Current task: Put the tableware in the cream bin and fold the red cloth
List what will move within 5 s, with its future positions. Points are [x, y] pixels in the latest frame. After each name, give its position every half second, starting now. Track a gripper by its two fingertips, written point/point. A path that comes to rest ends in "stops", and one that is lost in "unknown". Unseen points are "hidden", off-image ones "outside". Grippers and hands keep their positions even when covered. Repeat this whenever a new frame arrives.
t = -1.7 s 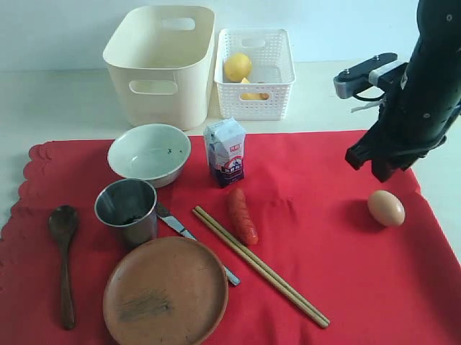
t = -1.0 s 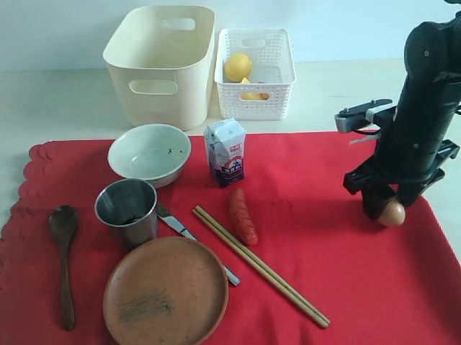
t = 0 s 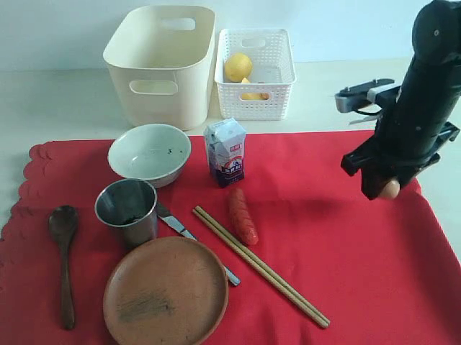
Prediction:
brown egg: [384, 183] [318, 120] [293, 79] [277, 43] [256, 53] [246, 67] [245, 75] [259, 91] stops
robot's right gripper: [366, 195]/[393, 185] [296, 129]/[320, 125] [279, 53]/[304, 50] [262, 40]/[285, 36] [241, 52]/[261, 44] [235, 79]/[253, 69] [230, 80]/[257, 65] [228, 49]/[259, 34] [246, 46]/[281, 32] [257, 41]/[296, 32] [257, 68]/[298, 59]

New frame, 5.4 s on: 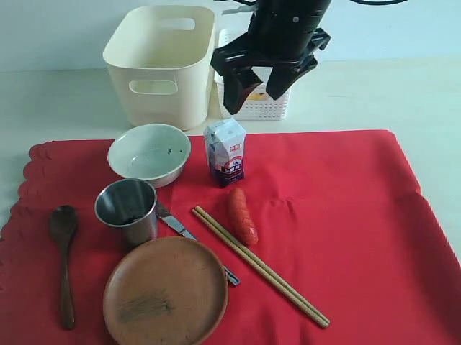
small milk carton: [225, 153] [225, 153] [225, 153] [225, 153] [225, 153] [230, 134] [244, 85] [258, 36] [266, 11] [265, 19] [264, 27]
robot's right gripper: [229, 108]/[269, 95] [209, 121]/[251, 106] [205, 126]/[247, 103] [203, 143]/[243, 121] [201, 159]/[241, 138] [207, 169]/[240, 151] [213, 142]/[240, 127] [241, 48]/[272, 25] outside [267, 23]/[295, 10] [253, 28]/[279, 16]

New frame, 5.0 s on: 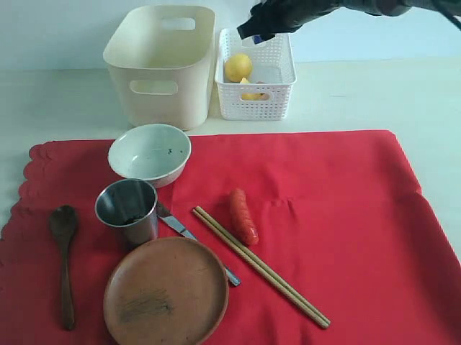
small milk carton: [264, 27] [270, 45] [273, 62] [272, 74] [272, 74] [272, 74] [272, 74] [272, 74] [272, 74] hidden hidden
robot's right gripper: [253, 28]/[279, 16] [260, 46]/[283, 35] [260, 58]/[282, 46] [254, 47]/[288, 29] [261, 21]/[298, 2] [276, 13]/outside [282, 1]/outside [289, 20]/[334, 10] [278, 55]/[328, 44] [211, 144]/[258, 119] [172, 121]/[219, 104]

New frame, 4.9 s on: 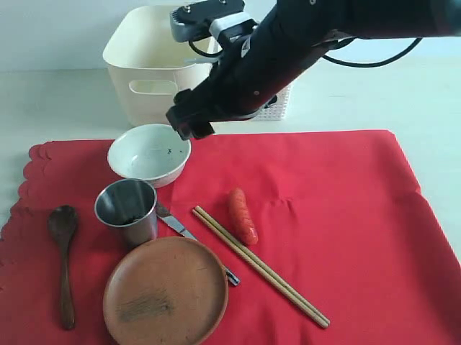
red sausage: [243, 216] [243, 216] [243, 216] [243, 216] [255, 212] [270, 181] [286, 85] [263, 47] [249, 64] [252, 80] [251, 83]
robot's right gripper: [182, 134]/[228, 113] [176, 143]/[223, 127] [215, 173]/[260, 151] [215, 196]/[257, 172] [230, 213]/[262, 194] [242, 198]/[260, 186] [271, 83]/[292, 68] [238, 29]/[257, 21] [232, 55]/[248, 48] [229, 54]/[264, 39] [278, 7]/outside

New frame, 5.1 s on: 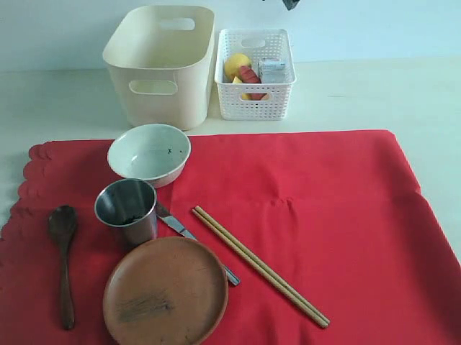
pair of wooden chopsticks: [261, 267] [261, 267] [261, 267] [261, 267] [261, 267] [261, 267] [261, 267] [261, 267] [261, 267] [256, 222] [250, 178]
robot's right gripper: [286, 4]/outside [318, 30]/[349, 15] [357, 24]/[395, 8] [399, 4]/outside [336, 83]/[371, 73] [296, 168]/[323, 153] [281, 240]/[304, 215] [263, 280]/[284, 251] [261, 297]/[281, 268] [269, 289]/[277, 279] [275, 254]/[283, 243]

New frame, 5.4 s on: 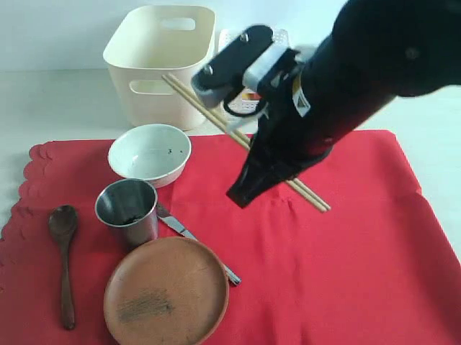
pair of wooden chopsticks: [246, 142] [190, 40] [153, 14] [155, 11] [156, 16] hidden [167, 85] hidden hidden hidden hidden
robot's right gripper: [262, 174]/[272, 163] [185, 31]/[196, 24] outside outside [146, 19]/[155, 14] [157, 48]/[179, 36] [188, 12]/outside [164, 17]/outside [157, 119]/[185, 97] [127, 171]/[155, 151] [130, 202]/[155, 182]

